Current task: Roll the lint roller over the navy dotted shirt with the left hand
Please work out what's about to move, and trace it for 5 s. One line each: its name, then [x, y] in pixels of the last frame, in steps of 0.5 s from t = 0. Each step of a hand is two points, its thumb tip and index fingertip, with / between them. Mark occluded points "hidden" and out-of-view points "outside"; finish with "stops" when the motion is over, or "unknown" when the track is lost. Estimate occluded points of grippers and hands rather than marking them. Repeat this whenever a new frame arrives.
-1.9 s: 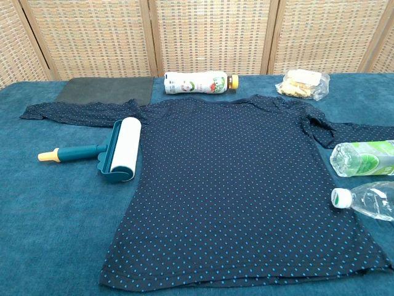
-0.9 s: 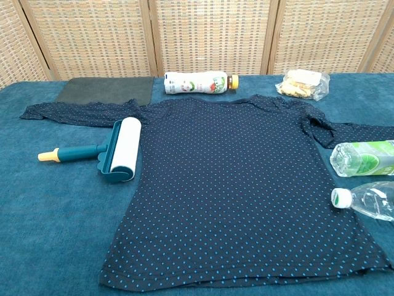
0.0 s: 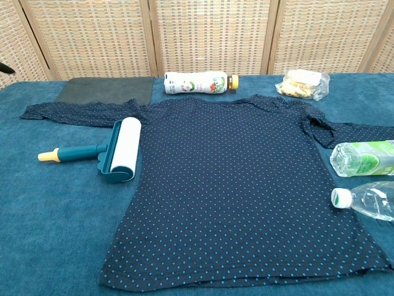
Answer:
teal lint roller: [107, 151] [107, 151] [107, 151] [107, 151] [107, 151] [106, 152] [107, 142] [115, 126] [132, 131] [143, 140] [161, 148]
left robot hand: [0, 111]/[14, 72] [31, 136]/[44, 117] [49, 144]/[57, 129] [61, 152]/[68, 139] [70, 158]/[76, 146] [75, 163]/[79, 151] [77, 154]/[80, 140] [83, 134]/[87, 120] [99, 134]/[103, 121] [110, 141]/[116, 127] [129, 149]/[135, 136]

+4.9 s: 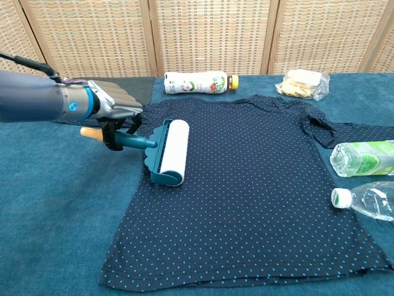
teal lint roller: [154, 148] [191, 149] [180, 151] [162, 153] [159, 155] [186, 156] [200, 157] [162, 151] [134, 132] [110, 126] [101, 132]
left robot hand: [122, 149]/[127, 135] [159, 151]/[164, 138] [149, 154]/[154, 140] [130, 155]/[135, 141] [127, 157]/[133, 142] [154, 158]/[158, 143] [167, 159]/[171, 144] [130, 154]/[134, 140] [101, 138]/[105, 124] [78, 133]/[81, 118] [70, 138]/[86, 108]

